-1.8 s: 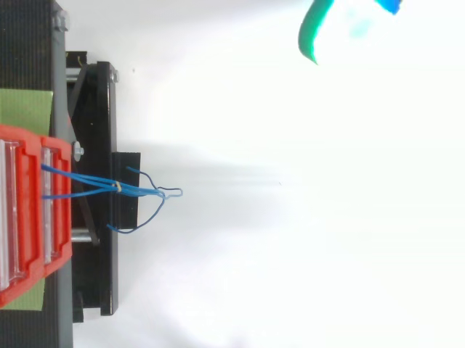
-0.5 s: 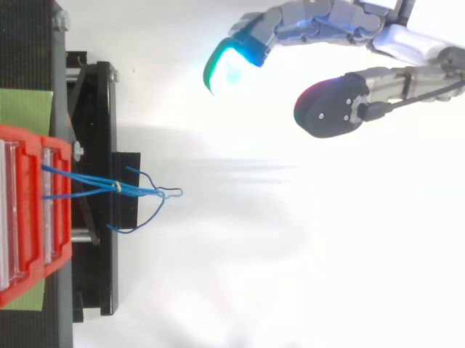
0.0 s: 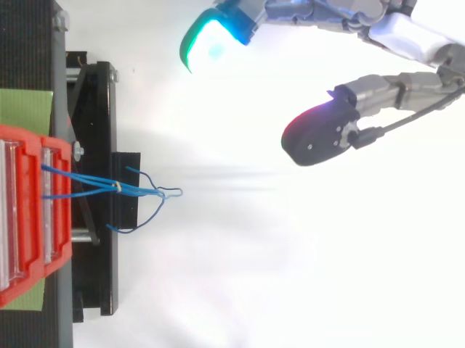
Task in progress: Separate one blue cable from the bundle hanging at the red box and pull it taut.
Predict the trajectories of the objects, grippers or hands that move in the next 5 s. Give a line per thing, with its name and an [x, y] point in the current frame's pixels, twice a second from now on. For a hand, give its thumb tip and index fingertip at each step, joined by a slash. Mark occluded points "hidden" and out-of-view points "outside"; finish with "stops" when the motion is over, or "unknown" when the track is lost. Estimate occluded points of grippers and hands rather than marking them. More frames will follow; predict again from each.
blue cable: [131, 189] [131, 189] [131, 189] [131, 189] [131, 189] [130, 191] [129, 193] [129, 196] [133, 204] [138, 207] [143, 190]
blue cable: [120, 188] [120, 188] [120, 188] [120, 188] [120, 189] [120, 191] [120, 193] [121, 196] [124, 206] [127, 210] [133, 194]
blue cable: [116, 191] [116, 191] [116, 191] [116, 191] [116, 191] [116, 193] [116, 195] [117, 199] [120, 210] [123, 218] [125, 208]
robot hand: [278, 142]/[200, 72] [256, 176]/[188, 93] [199, 181]/[146, 129] [181, 194]/[138, 157] [166, 207]/[131, 182] [158, 217]/[127, 191] [151, 227]/[123, 201] [146, 237]/[122, 212] [150, 243]/[130, 227] [153, 245]/[138, 235] [151, 235]/[139, 219]

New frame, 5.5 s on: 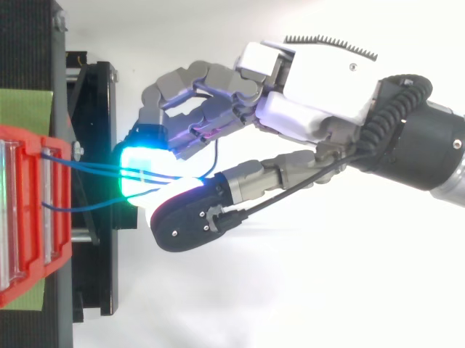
blue cable: [149, 173] [154, 181] stops
blue cable: [138, 178] [141, 186] [142, 188] [142, 187] [136, 197] [129, 210] [122, 222] [120, 223] [120, 220] stops
blue cable: [128, 198] [131, 202] [132, 207] [127, 224] [125, 227] [123, 226] [121, 226] stops
robot hand: [149, 224]/[141, 203] [151, 236]/[142, 212] [145, 222]/[142, 214] [155, 242]/[146, 215] [156, 245]/[146, 215] [155, 244]/[145, 214] [154, 242]/[144, 213] [149, 232]/[145, 213] [144, 220]/[146, 213] [141, 215]/[147, 214] [146, 211]/[148, 214]

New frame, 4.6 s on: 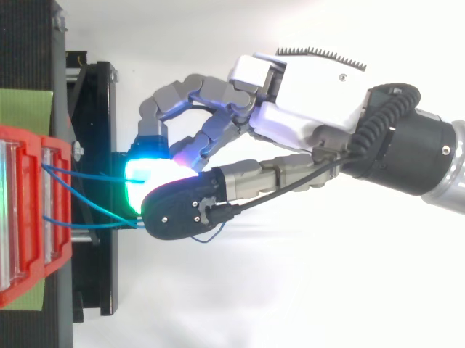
blue cable: [155, 184] [157, 183] [157, 183] [163, 182] [167, 183] [161, 185] stops
blue cable: [120, 218] [120, 219] [120, 219] [120, 219] [120, 219] [119, 220] [119, 221] [118, 222] [118, 222] [117, 226] [116, 229]
robot hand: [142, 215]/[147, 214] [147, 210]/[148, 214] [143, 210]/[148, 213] [138, 197]/[149, 214] [136, 193]/[149, 214] [145, 204]/[150, 216] [144, 208]/[151, 216] [143, 209]/[152, 215] [144, 209]/[152, 215] [144, 209]/[153, 215] [156, 208]/[163, 212]

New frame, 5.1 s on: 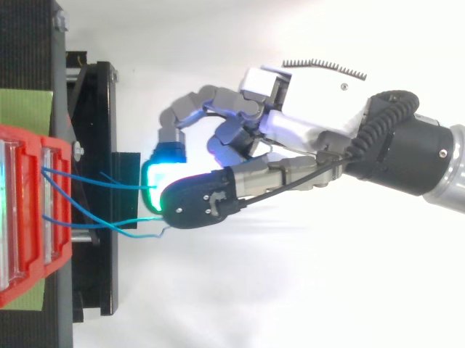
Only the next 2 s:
robot hand: [159, 207]/[165, 211] [174, 204]/[175, 209] stops

